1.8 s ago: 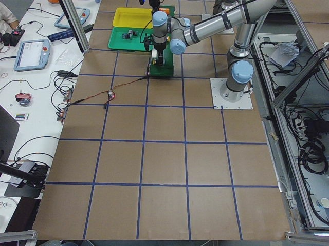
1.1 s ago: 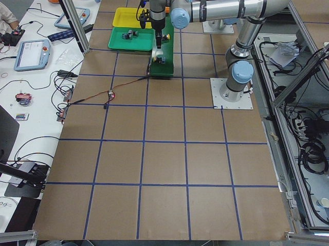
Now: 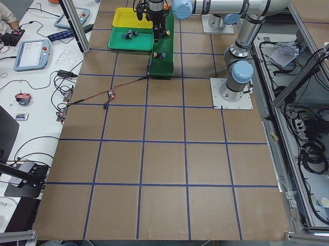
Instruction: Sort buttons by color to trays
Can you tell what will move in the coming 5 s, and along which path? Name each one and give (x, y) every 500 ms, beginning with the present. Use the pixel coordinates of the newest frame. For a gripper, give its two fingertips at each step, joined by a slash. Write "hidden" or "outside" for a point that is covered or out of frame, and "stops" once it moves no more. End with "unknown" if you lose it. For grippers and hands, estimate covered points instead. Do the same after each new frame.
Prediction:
yellow push button with black body: (166, 34) (157, 25) (149, 16) (141, 10) (135, 12) (131, 15) (131, 19) (131, 23) stops
yellow push button with black and blue body: (159, 55) (160, 53) (160, 51) (160, 49) (160, 47) (160, 46) (161, 44) (161, 42) (161, 40) (161, 39) (160, 36)
orange cylinder: (164, 7) (164, 7) (164, 6) (164, 6) (164, 8) (164, 9) (164, 11) (164, 14) (164, 16) (164, 18) (164, 20)
robot's left gripper: (156, 43)/(156, 31) (155, 41)/(155, 29) (155, 35)/(155, 24) (154, 32)/(154, 21) stops
robot's right gripper: (163, 37)/(165, 31) (162, 33)/(162, 31) (151, 18)/(152, 16) (140, 11)/(141, 8) (131, 15)/(132, 12) (131, 17)/(132, 13) (132, 15)/(134, 8) (141, 15)/(143, 8) (147, 19)/(150, 13) (156, 33)/(159, 26) (161, 38)/(164, 31)

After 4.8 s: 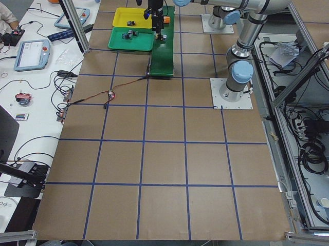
yellow push button with black and blue body: (161, 37) (160, 34) (159, 31) (150, 22) (140, 10) (136, 13) (134, 17) stops
robot's right gripper: (160, 37)/(163, 30) (162, 40)/(165, 33) (161, 37)/(162, 34) (151, 23)/(152, 20) (140, 13)/(142, 10) (134, 15)/(135, 12) (133, 17)/(135, 12) (141, 3)/outside outside outside outside

